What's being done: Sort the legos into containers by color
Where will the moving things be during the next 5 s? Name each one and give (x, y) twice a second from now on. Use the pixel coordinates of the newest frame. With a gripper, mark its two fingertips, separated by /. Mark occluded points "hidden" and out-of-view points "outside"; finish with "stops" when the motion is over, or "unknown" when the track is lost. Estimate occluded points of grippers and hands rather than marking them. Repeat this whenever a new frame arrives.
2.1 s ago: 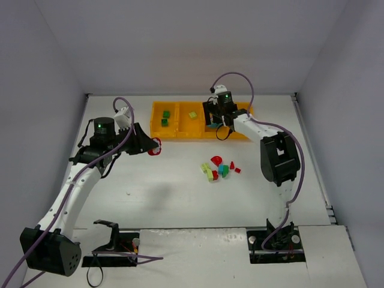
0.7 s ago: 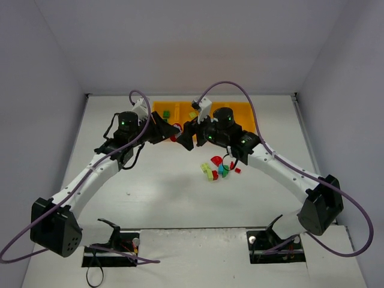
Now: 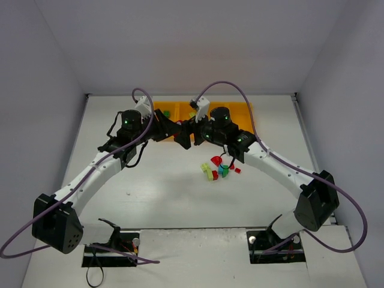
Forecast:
red oval lego with white print: (179, 129) (180, 128) (181, 126) (182, 126) (186, 127) (191, 127) (193, 128) hidden (236, 121) stops
robot's left gripper: (179, 129)/(182, 127) (180, 128)/(182, 127) (180, 127)/(183, 125) (181, 126)/(184, 125) (181, 128)/(184, 127) (178, 134)/(184, 132) (169, 136)/(180, 133) (153, 147)/(167, 146) (144, 152)/(160, 153) (143, 152)/(162, 153) (134, 147)/(155, 149)
robot's right gripper: (174, 139)/(185, 132) (175, 136)/(183, 130) (175, 134)/(182, 129) (174, 135)/(180, 131) (175, 138)/(181, 133) (181, 139)/(187, 134) (199, 129)/(206, 126) (233, 116)/(241, 116) (233, 117)/(242, 117) (232, 113)/(246, 114) (250, 112)/(271, 114)

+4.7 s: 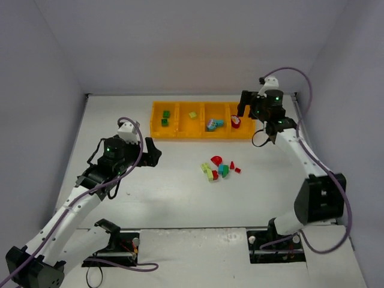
red arch lego: (217, 161) (217, 161) (217, 161) (217, 161) (217, 161) (217, 159) (217, 152) hidden hidden (243, 127) (244, 128)
robot's right gripper: (238, 107)/(258, 108) (244, 129)/(262, 129) (225, 148)/(232, 147) (216, 153)/(228, 152) (212, 159)/(224, 156) (211, 163)/(221, 160) (212, 158)/(218, 157) (226, 117)/(233, 117) (237, 113)/(243, 113) (234, 113)/(245, 114) (225, 127)/(229, 126)

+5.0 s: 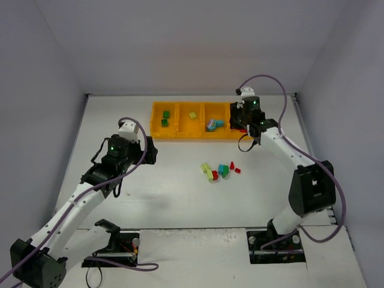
small lime lego brick: (205, 167) (205, 167) (205, 167) hidden hidden hidden hidden (191, 122) stops
robot's right gripper: (229, 121)/(235, 121) (210, 163)/(217, 160) (200, 170)/(211, 165) (202, 169)/(205, 168) (185, 131)/(190, 129) (183, 120)/(191, 117) (191, 121)/(199, 117) (215, 166)/(221, 163) (208, 173)/(216, 171) (207, 178)/(215, 176) (197, 180)/(204, 178)

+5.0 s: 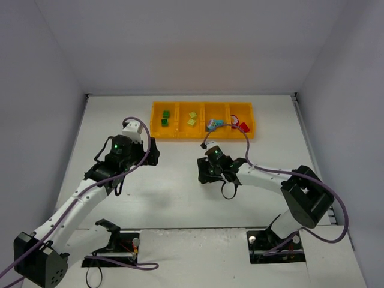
red lego brick: hidden (193, 176) (190, 176) (189, 176) (189, 176) (188, 177) (186, 179) (185, 179) (187, 179) (184, 179) hidden
robot's right gripper: (199, 180)/(206, 178) (185, 181)/(193, 178) (179, 176)/(188, 170) (195, 169)/(198, 165) (196, 176)/(200, 172) (192, 178)/(196, 174) (191, 181)/(195, 176) (188, 181)/(194, 176) (183, 185)/(193, 180) (178, 185)/(189, 179) (182, 180)/(187, 178)

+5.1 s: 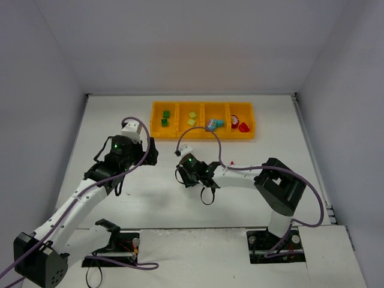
long lime lego brick: hidden (192, 156) (194, 157) (195, 158) (194, 159) (197, 157) (193, 154) (181, 147) (171, 143) (168, 139) (165, 136)
robot's left gripper: (137, 151)/(157, 152) (164, 142)/(179, 147) (182, 152)/(194, 155) (192, 155)/(199, 156) (196, 156)/(201, 157) (198, 160)/(200, 160) (196, 160)/(198, 161) (184, 150)/(186, 150) (167, 149)/(170, 149) (161, 150)/(165, 150) (161, 146)/(164, 146)
robot's right gripper: (185, 181)/(189, 178) (191, 162)/(195, 157) (193, 163)/(197, 159) (193, 165)/(197, 160) (192, 166)/(196, 161) (193, 165)/(197, 161) (193, 167)/(197, 162) (198, 174)/(202, 169) (217, 136)/(222, 134) (240, 116)/(244, 117) (235, 109)/(248, 112)

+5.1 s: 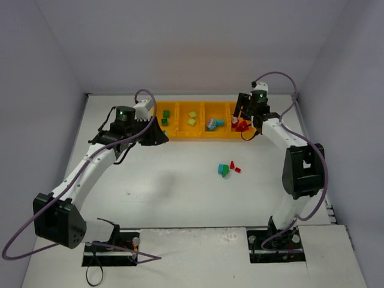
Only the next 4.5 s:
long lime lego brick: (164, 136) hidden (193, 116) hidden (185, 114) stops
small red cone lego: (232, 166) (232, 166) (232, 166) (232, 166) (232, 166) (232, 166) (232, 166) (232, 164) (238, 134) hidden
robot's left gripper: (163, 140)/(167, 140) (182, 114)/(186, 114) (187, 108)/(195, 108) (189, 111)/(202, 113) (191, 149)/(203, 153) (156, 153)/(173, 156) (133, 150)/(154, 151) stops
robot's right gripper: (236, 111)/(248, 113) (242, 125)/(255, 127) (239, 139)/(252, 140) (240, 143)/(250, 143) (242, 154)/(246, 155) (231, 164)/(237, 165) (229, 161)/(235, 161) (230, 163)/(230, 164) (238, 122)/(239, 123) (236, 111)/(246, 113)

